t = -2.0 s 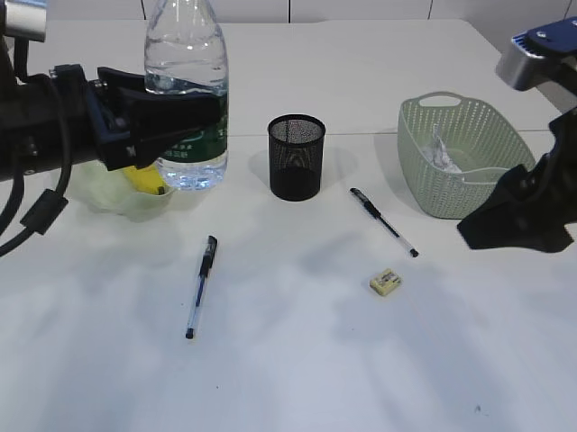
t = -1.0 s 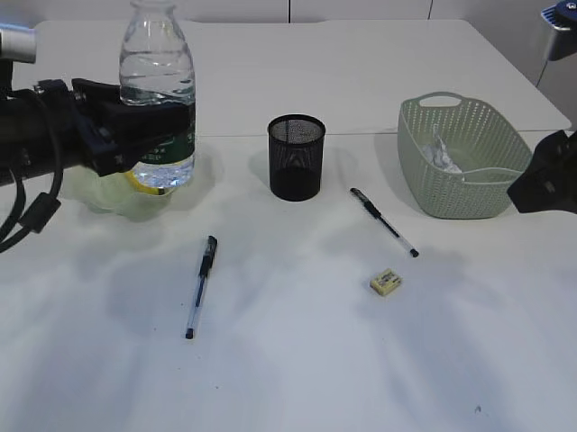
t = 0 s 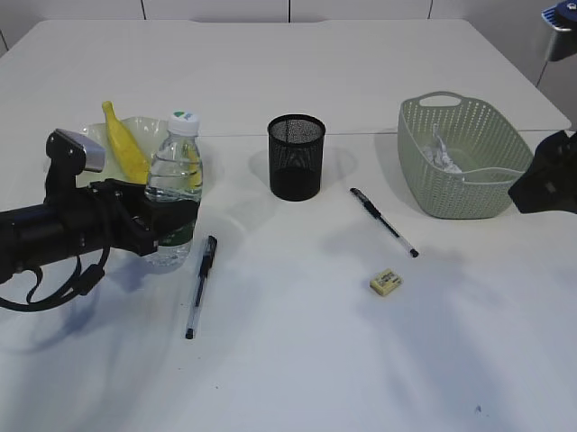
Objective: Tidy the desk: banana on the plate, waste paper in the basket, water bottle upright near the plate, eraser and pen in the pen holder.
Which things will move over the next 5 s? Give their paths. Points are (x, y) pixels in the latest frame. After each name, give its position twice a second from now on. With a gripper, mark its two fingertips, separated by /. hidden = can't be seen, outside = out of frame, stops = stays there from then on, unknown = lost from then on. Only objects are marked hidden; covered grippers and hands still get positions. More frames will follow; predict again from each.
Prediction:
clear water bottle with green label: (174, 192) (165, 197) (157, 202) (148, 207) (142, 219) stops
robot's left gripper: (174, 194)/(194, 207) (173, 205)/(193, 218) (175, 205)/(195, 218) (147, 214)/(167, 228) (152, 233)/(173, 250) (147, 249)/(172, 269) (140, 211)/(167, 234) (129, 173)/(158, 199) (114, 138)/(147, 164) (78, 88)/(117, 107) (19, 107)/(65, 116)

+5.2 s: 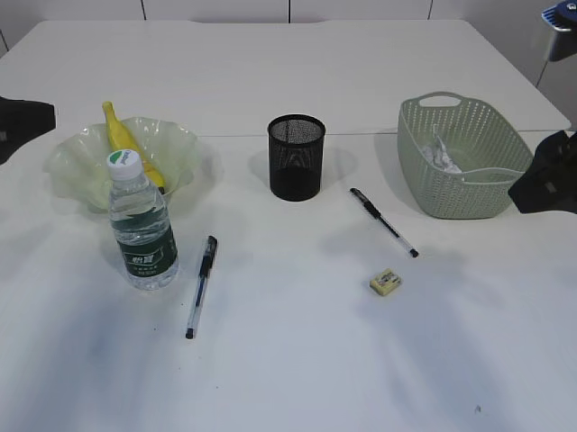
robot's left gripper: outside/(38, 117) outside/(14, 129) outside outside outside outside stops
robot's right gripper: (523, 199)/(571, 170) (521, 200)/(569, 170) (490, 201)/(540, 181) (486, 204)/(536, 185) (413, 189)/(456, 164) (371, 222)/(409, 198) (374, 271)/(406, 246) (373, 278)/(404, 253) (374, 284)/(403, 263) (371, 296)/(400, 274) (373, 294)/(395, 278)

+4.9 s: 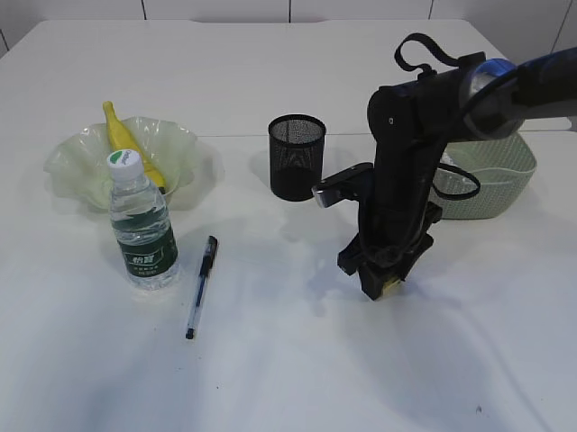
small yellow eraser: (385, 282) (386, 284) (381, 275) (366, 232) (341, 171) hidden hidden hidden hidden hidden hidden
robot's right gripper: (373, 294)/(396, 278) (376, 296)/(393, 283) (376, 294)/(392, 282) (358, 245)/(375, 235) (326, 172)/(343, 164) (304, 135)/(322, 128) (290, 133)/(308, 127) (286, 126)/(304, 121) (285, 124)/(305, 118) (283, 124)/(307, 117) (284, 112)/(308, 106)

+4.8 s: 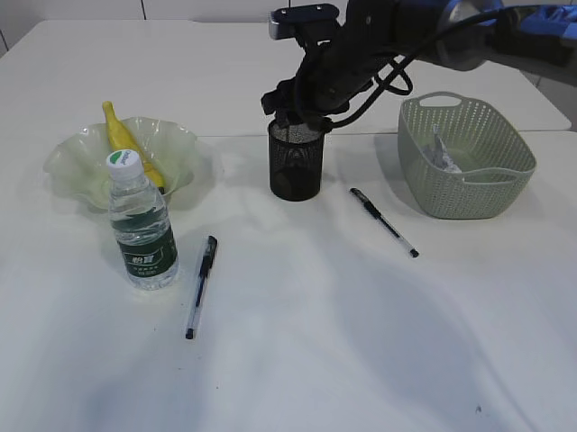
robot's left gripper: outside outside outside outside outside outside outside outside/(14, 136) outside/(21, 151) outside outside
robot's right gripper: (283, 121)/(307, 114) (294, 125)/(319, 118) (318, 110)/(345, 103) (349, 103)/(379, 94) (428, 178)/(458, 162) (471, 213)/(502, 193) (470, 212)/(501, 193) (472, 215)/(503, 195) (474, 216)/(505, 197) stops

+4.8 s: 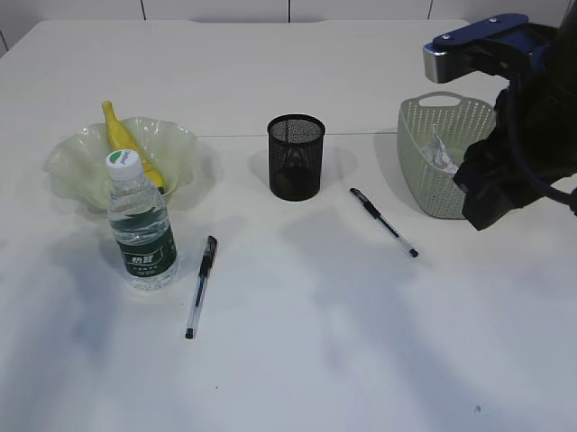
robot's left gripper: outside outside outside outside outside outside outside/(16, 299) (40, 295)/(70, 300) (131, 286)/(159, 288) (171, 287)/(198, 289) (179, 311)/(205, 313)
robot's right gripper: (475, 218)/(507, 199) (474, 217)/(505, 197) (458, 203)/(489, 185) (453, 199)/(484, 182) (447, 194)/(479, 177) (443, 191)/(474, 175) stops

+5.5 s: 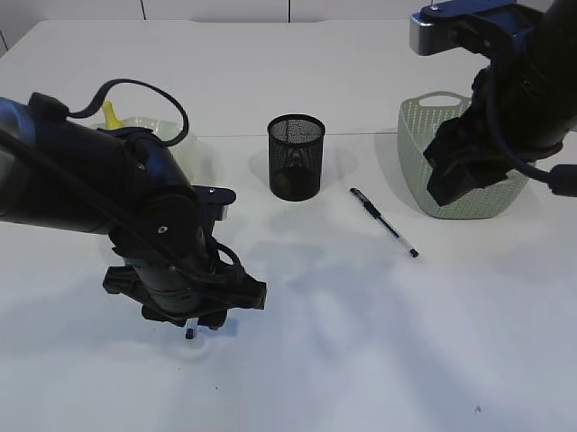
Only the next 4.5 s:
clear pen with black cap: (201, 287) (201, 287) (201, 287) (201, 287) (203, 287) (208, 287) (213, 283) (219, 275) (228, 268) (239, 244)
robot's left gripper: (193, 316)/(218, 317) (188, 305)/(212, 305) (187, 321)/(211, 321) (188, 328)/(212, 327) (197, 327)/(204, 327) (198, 326)/(201, 326) (206, 329)/(209, 329) (209, 314)/(211, 314) (217, 312)/(219, 312) (227, 293)/(229, 294)

